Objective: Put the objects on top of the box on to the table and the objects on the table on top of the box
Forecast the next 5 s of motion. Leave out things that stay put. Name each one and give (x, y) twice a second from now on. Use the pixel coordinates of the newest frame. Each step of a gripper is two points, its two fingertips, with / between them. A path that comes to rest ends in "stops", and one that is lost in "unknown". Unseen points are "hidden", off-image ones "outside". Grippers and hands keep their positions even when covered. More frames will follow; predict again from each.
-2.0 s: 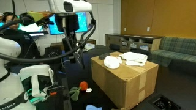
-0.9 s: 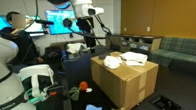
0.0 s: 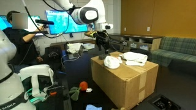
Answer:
white plastic bag: (112, 62) (112, 62) (113, 62) (114, 63) (113, 61) (111, 61) (109, 75) (106, 99) (103, 109) hidden hidden
gripper: (107, 54)/(101, 51) (112, 57)/(105, 54) (117, 62)/(109, 59) (118, 65)/(112, 63) (115, 62)/(113, 62) (114, 58)/(113, 58) (113, 74)/(112, 73) (110, 102)/(110, 100) outside outside outside

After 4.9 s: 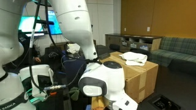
gripper: outside outside outside/(120, 107) outside outside outside outside outside outside (129, 102)/(127, 101) (128, 73)/(126, 72)

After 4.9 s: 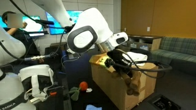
brown plush animal: (129, 80) (123, 58) (115, 55) (115, 58) (117, 62) (118, 64) (117, 65) stops
gripper: (128, 77)/(126, 76) (122, 56)/(121, 56) (114, 53)/(113, 53) (114, 55)/(113, 55) (117, 62)/(116, 62) (120, 65)/(118, 65) (115, 64)/(112, 63) (118, 57)/(110, 56) (118, 43)/(110, 44) (119, 41)/(111, 42) (128, 51)/(121, 51)

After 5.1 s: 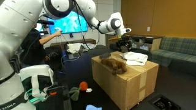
white towel: (135, 58) (136, 59) (138, 59) (135, 58) (130, 52) (123, 40) (119, 34) (120, 46) (117, 71) (109, 84) (103, 86)
gripper: (130, 52)/(122, 52) (138, 59)/(130, 58) (138, 60)/(133, 59) (134, 58)/(132, 58) (132, 52)/(130, 52) (123, 36)/(122, 36) (120, 26)/(119, 27) (122, 39)/(120, 39) (119, 66)/(117, 65) (110, 80)/(109, 79) (103, 85)/(102, 84)

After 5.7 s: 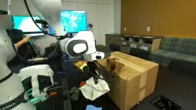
white towel: (94, 88) (94, 91) (94, 94) (94, 96) stops
gripper: (96, 83)/(95, 82) (94, 82)/(93, 81) (96, 81)/(92, 77) (97, 87)/(92, 80) (94, 96)/(91, 88) (91, 103)/(89, 93) (89, 108)/(88, 97) outside/(87, 99) outside/(86, 100) outside/(86, 101) outside/(87, 104)

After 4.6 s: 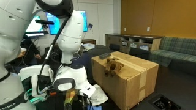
blue cloth: (93, 108) (95, 107) (96, 108) (97, 109) (95, 109) (94, 109) (93, 108) (92, 108) (90, 109) stops
gripper: outside/(86, 101) outside/(87, 105) (88, 108)/(88, 107) (90, 108)/(90, 107) (94, 107)/(94, 104) outside/(96, 102) outside/(100, 104) outside/(101, 109) outside outside outside

